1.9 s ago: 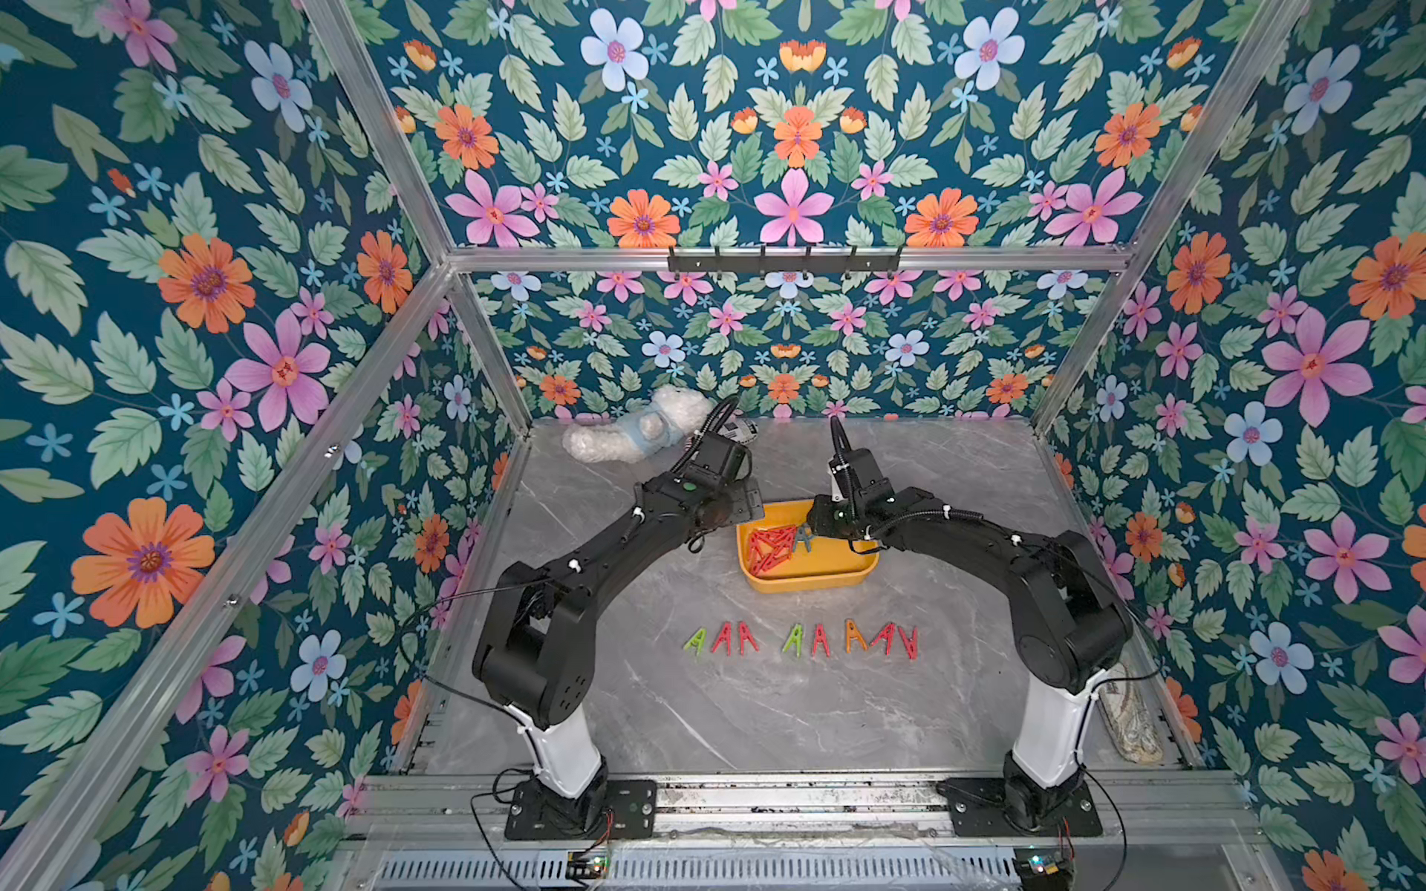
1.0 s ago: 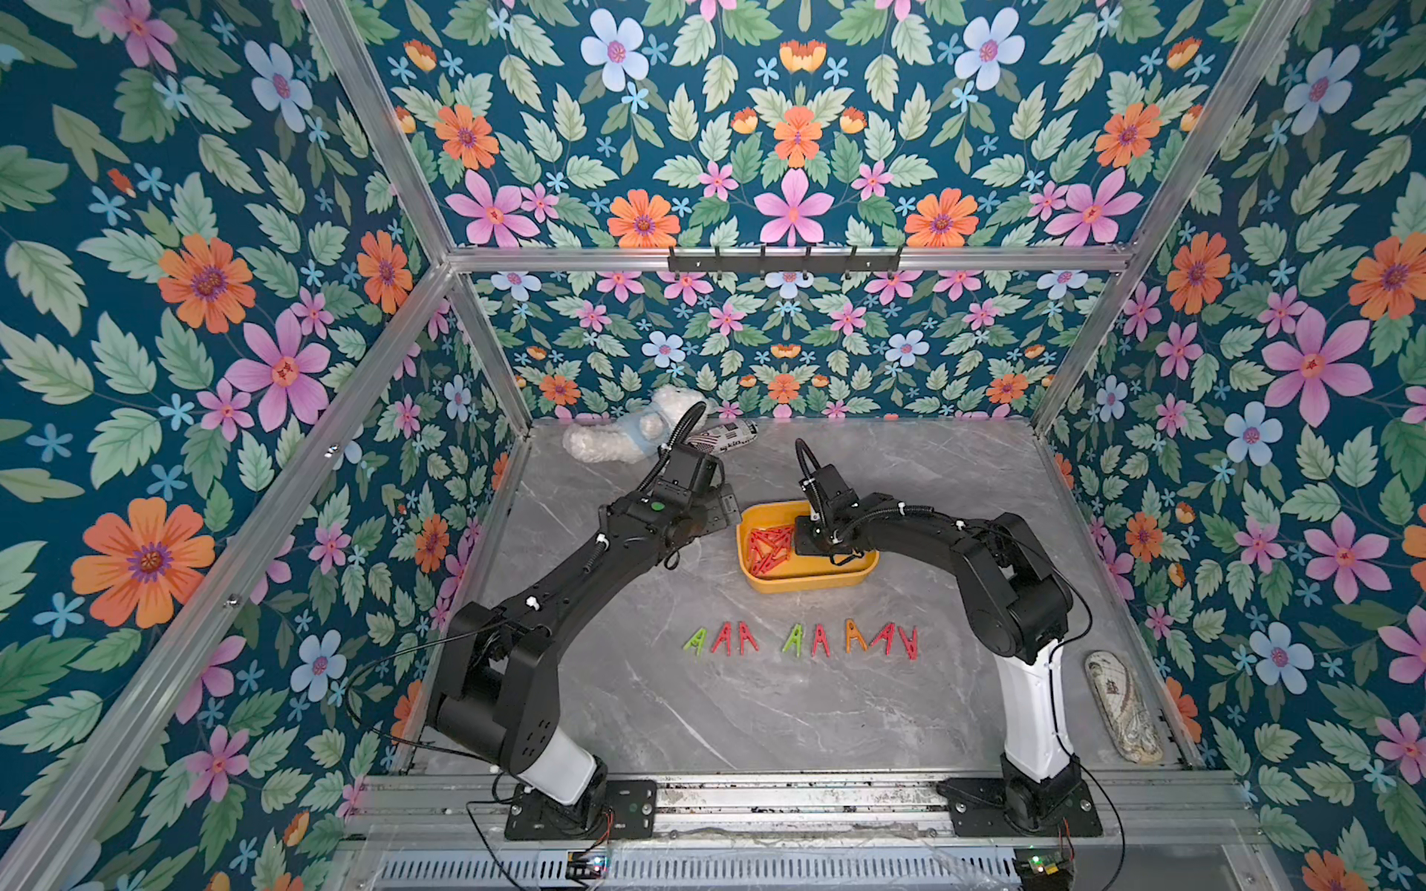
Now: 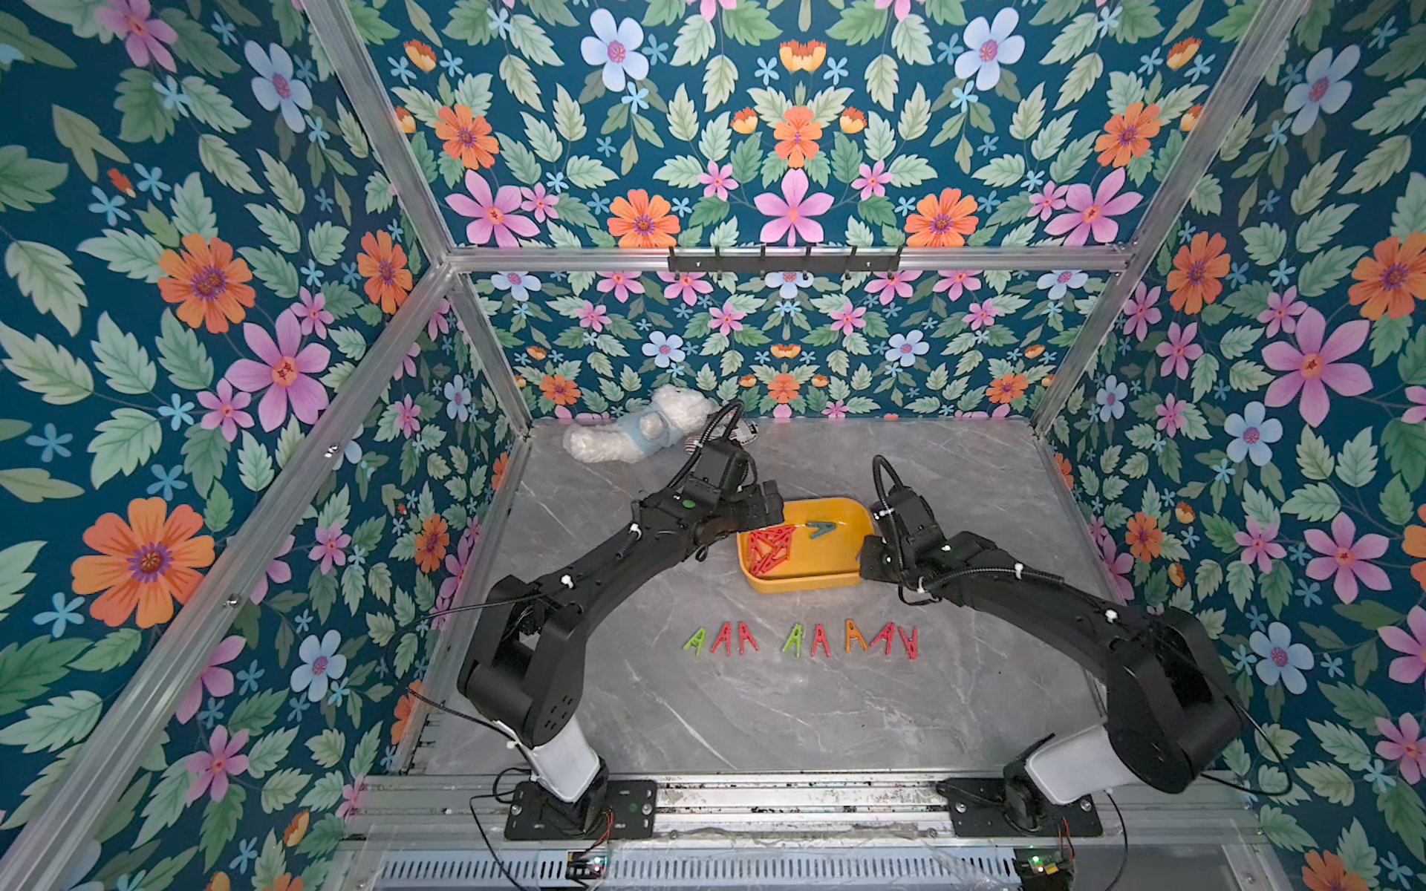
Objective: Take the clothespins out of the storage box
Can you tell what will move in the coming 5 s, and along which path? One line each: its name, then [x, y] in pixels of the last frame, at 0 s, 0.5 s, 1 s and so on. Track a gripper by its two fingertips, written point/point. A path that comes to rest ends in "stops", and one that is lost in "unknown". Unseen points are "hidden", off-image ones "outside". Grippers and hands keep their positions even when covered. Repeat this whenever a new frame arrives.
robot's left gripper: [732, 515]/[781, 503] [761, 519]/[810, 510] [760, 525]/[809, 516] [759, 527]/[808, 519] [763, 515]/[812, 508] [785, 511]/[818, 516] [800, 515]/[821, 523] [809, 521]/[826, 529] [811, 527]/[827, 537] stops
robot's right gripper: [871, 558]/[872, 558] [926, 615]/[928, 616] [936, 644]/[938, 645] [939, 650]/[942, 651] [935, 628]/[958, 642] [898, 568]/[932, 589] [882, 542]/[923, 569] stops

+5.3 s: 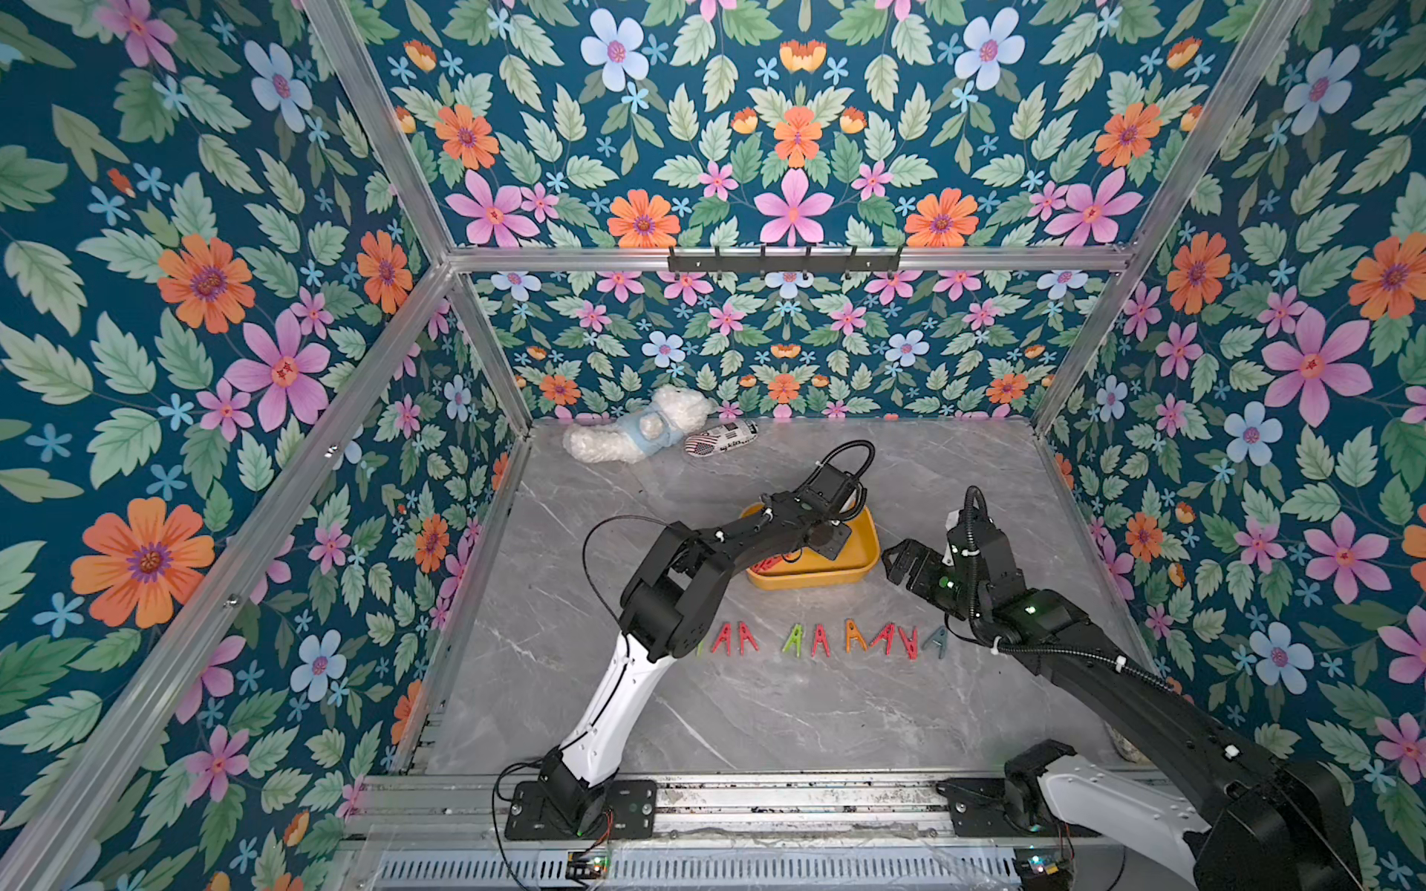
robot's left gripper: [826, 533]/[828, 534] [816, 525]/[818, 526] [765, 546]/[768, 547] [693, 593]/[695, 593] [669, 636]/[672, 636] [675, 639]/[680, 638] [662, 611]/[693, 604] [665, 565]/[721, 554] stops
robot's right gripper: [886, 551]/[926, 580] [878, 545]/[917, 572] [839, 536]/[876, 557] [796, 535]/[833, 550] [790, 536]/[827, 551] [791, 537]/[828, 552] [774, 525]/[816, 538] [782, 538]/[798, 541] [781, 545]/[794, 547] [791, 546]/[795, 546] [799, 546]/[801, 546]

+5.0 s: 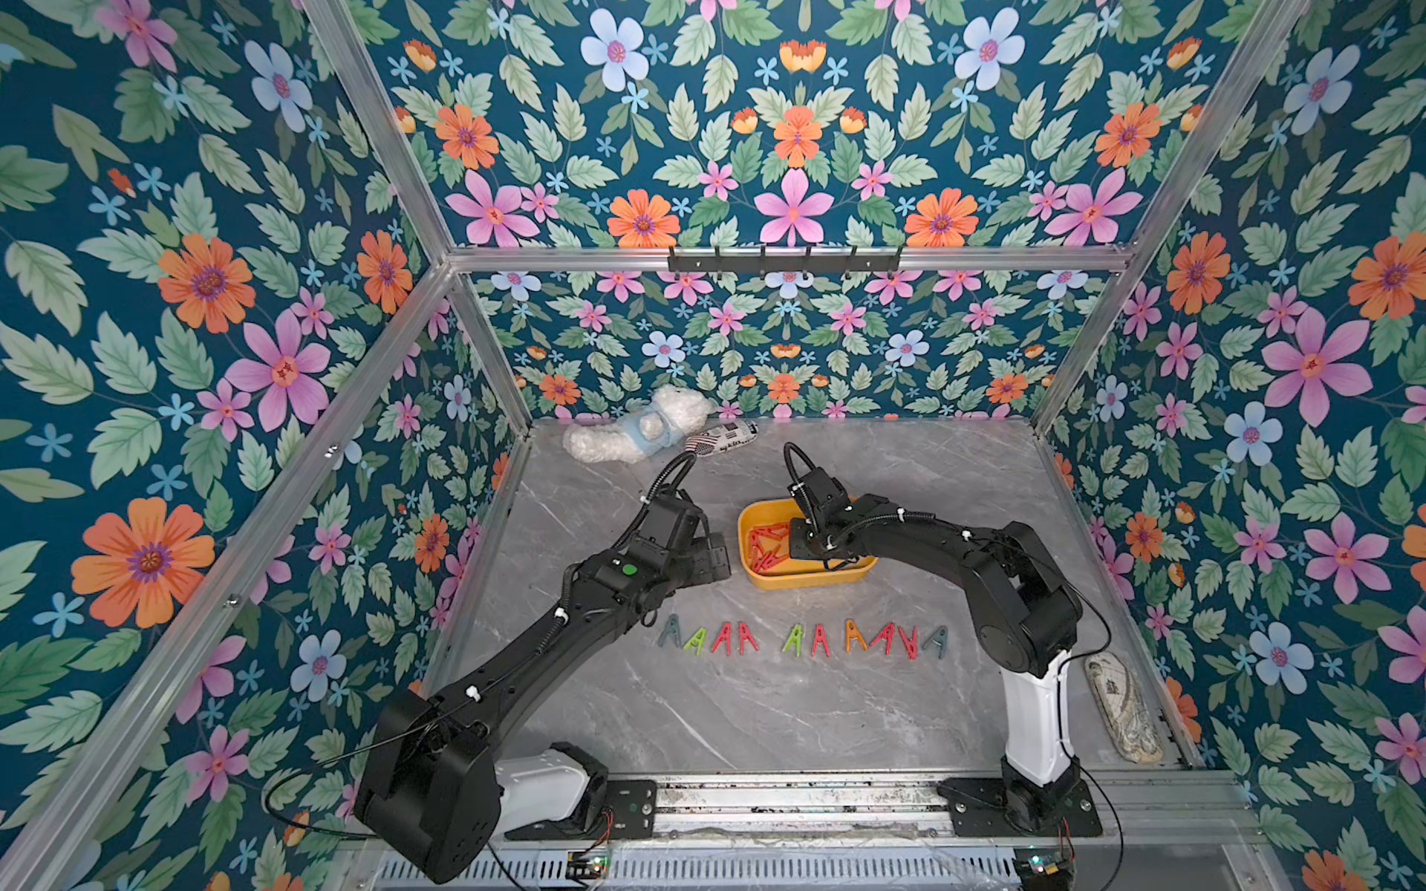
red clothespin: [789, 541] hidden hidden hidden hidden [922, 593] stops
robot's left gripper: [668, 562]/[722, 551] [687, 549]/[739, 540] [709, 538]/[760, 531] [719, 539]/[769, 533] [719, 541]/[769, 535] [733, 533]/[777, 528] [756, 527]/[781, 524] [777, 526]/[795, 525] [783, 529]/[800, 531] [787, 535]/[802, 538] [795, 535]/[796, 536]
robot's right gripper: [799, 546]/[801, 546] [825, 534]/[827, 535] [892, 574]/[893, 574] [917, 604]/[918, 605] [922, 599]/[927, 601] [907, 563]/[927, 572] [879, 530]/[914, 546] stops

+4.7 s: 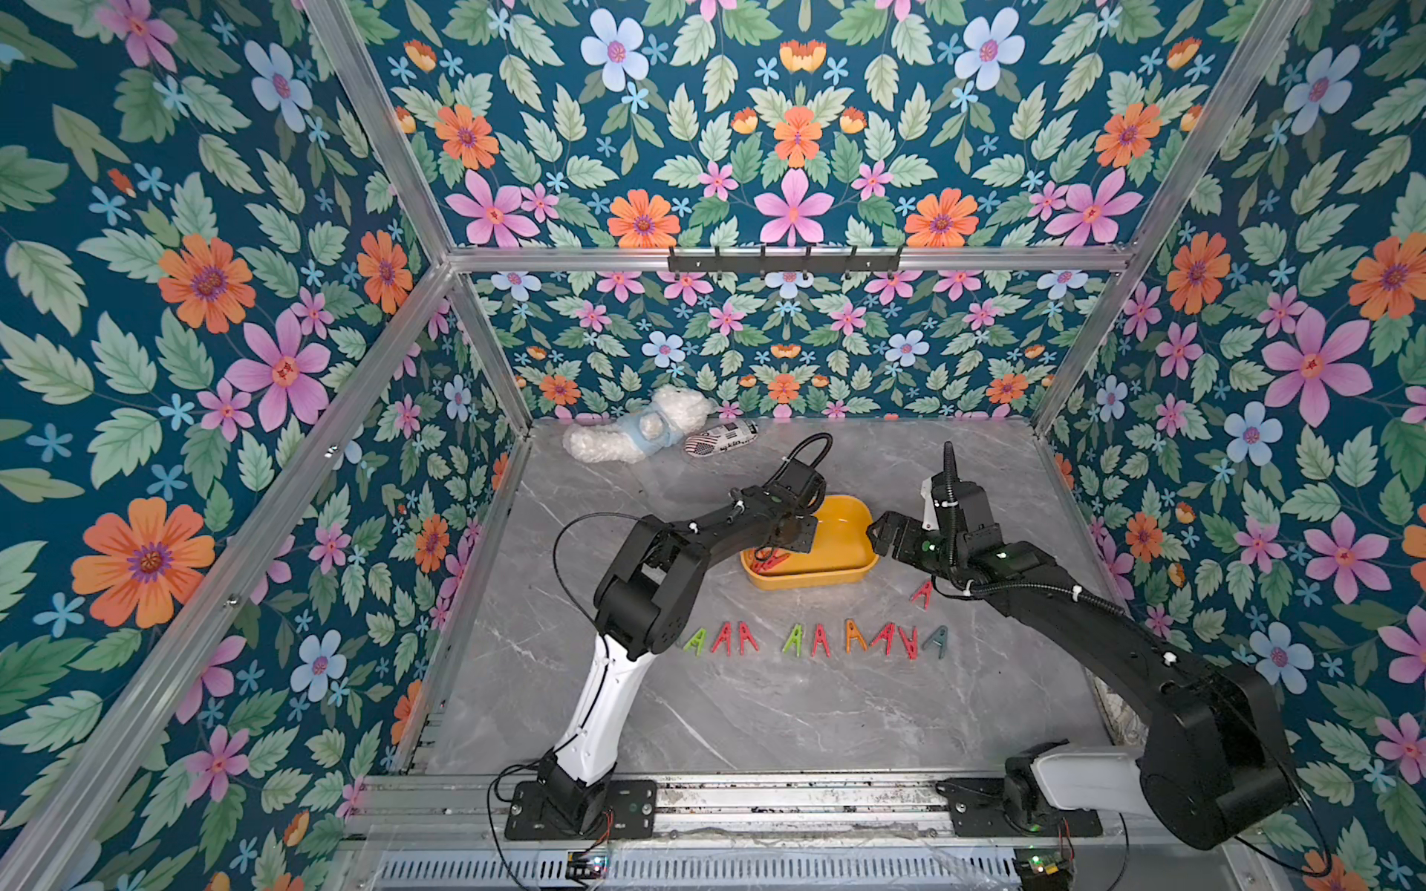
robot's left gripper: [790, 535]/[798, 537] [795, 533]/[797, 533] [785, 524]/[787, 525] [739, 552]/[741, 552] [693, 588]/[695, 588] [685, 595]/[687, 595] [678, 585]/[699, 582] [692, 562]/[741, 553] stops
robot's right gripper: [868, 527]/[911, 548] [869, 528]/[911, 549] [845, 529]/[887, 546] [807, 528]/[848, 541] [786, 529]/[826, 540] [783, 533]/[824, 544] [779, 530]/[821, 540] [781, 532]/[825, 539] [779, 530]/[803, 530] [772, 535]/[789, 533] [766, 537]/[778, 535]

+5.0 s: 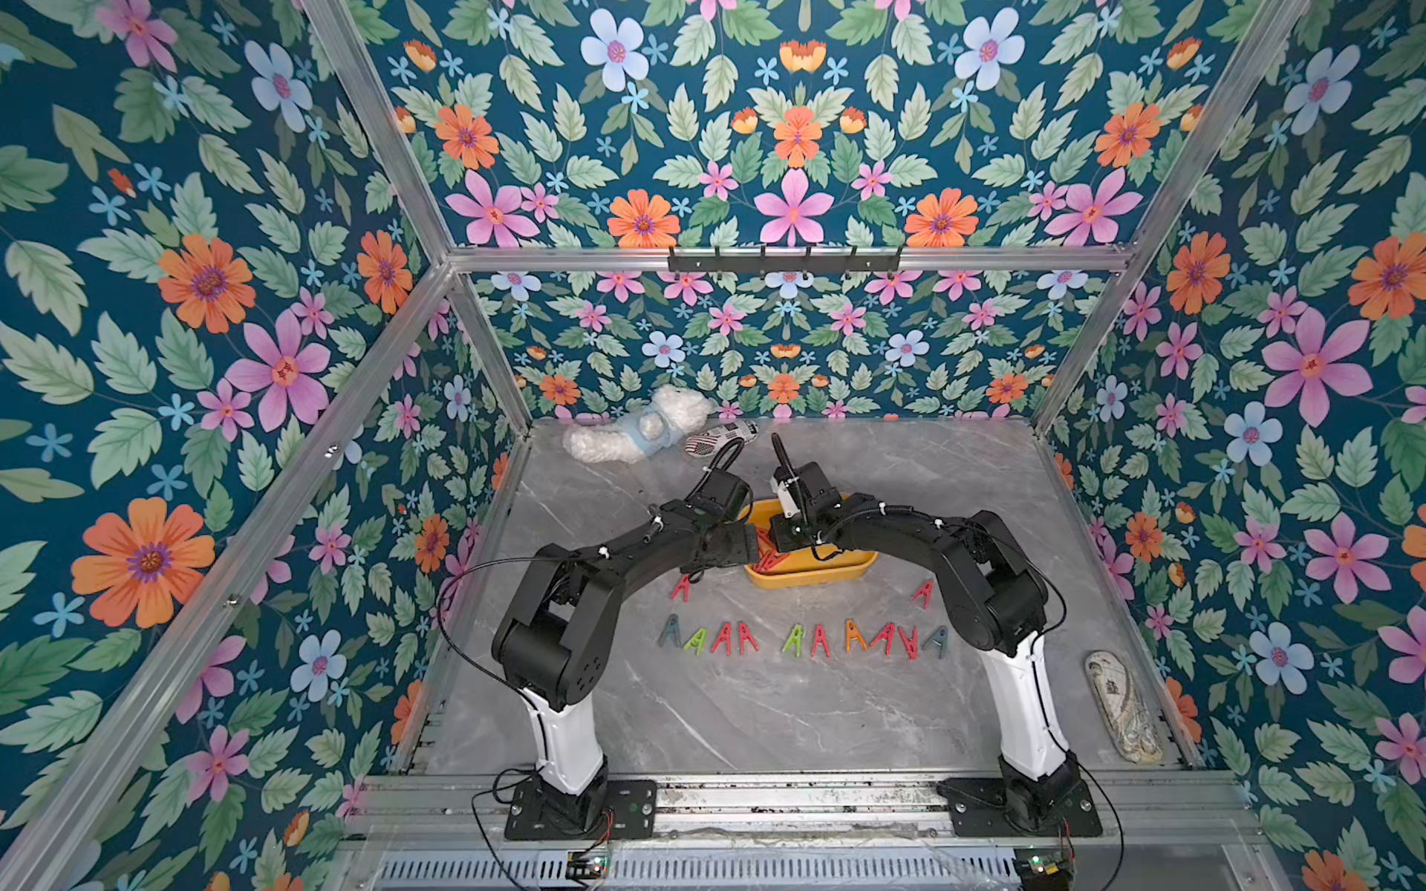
robot's left gripper: [702, 558]/[749, 551] [702, 559]/[748, 551] [702, 559]/[749, 551] [706, 550]/[753, 541] [710, 547]/[758, 539] [708, 548]/[756, 540] [707, 549]/[755, 540] [708, 545]/[758, 536] [743, 528]/[773, 523] [763, 540]/[777, 538] [760, 548]/[772, 546]
robot's right gripper: [766, 537]/[778, 535] [773, 536]/[775, 536] [785, 524]/[786, 524] [831, 543]/[831, 543] [876, 598]/[877, 598] [884, 603]/[886, 603] [879, 603]/[888, 604] [871, 585]/[891, 589] [856, 545]/[904, 556] [864, 529]/[911, 542] [866, 526]/[913, 538]

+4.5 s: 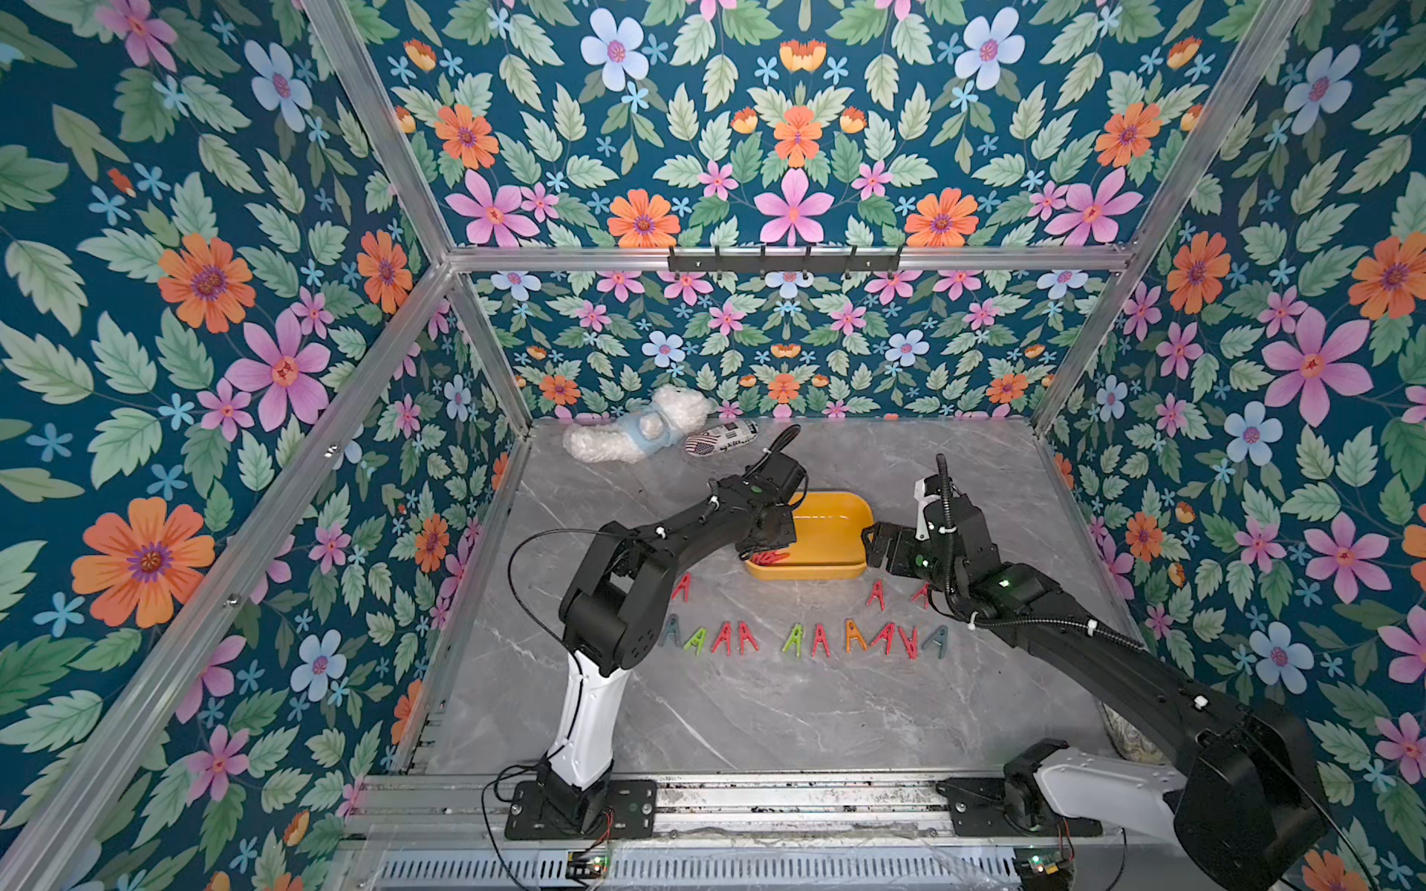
robot's left gripper: [763, 540]/[777, 538] [760, 548]/[772, 546] [765, 542]/[768, 542] [767, 527]/[769, 527] [759, 528]/[762, 527] [768, 535]/[771, 535] [765, 540]/[775, 538] [766, 534]/[777, 533] [772, 528]/[775, 528] [771, 513]/[772, 513] [751, 530]/[753, 530]
robot's right gripper: [864, 529]/[911, 542] [866, 526]/[913, 538] [865, 526]/[912, 538] [861, 524]/[907, 536] [850, 523]/[893, 535] [853, 525]/[896, 537] [853, 526]/[896, 539] [852, 527]/[895, 539] [852, 529]/[895, 542] [850, 529]/[892, 542] [831, 528]/[873, 538]

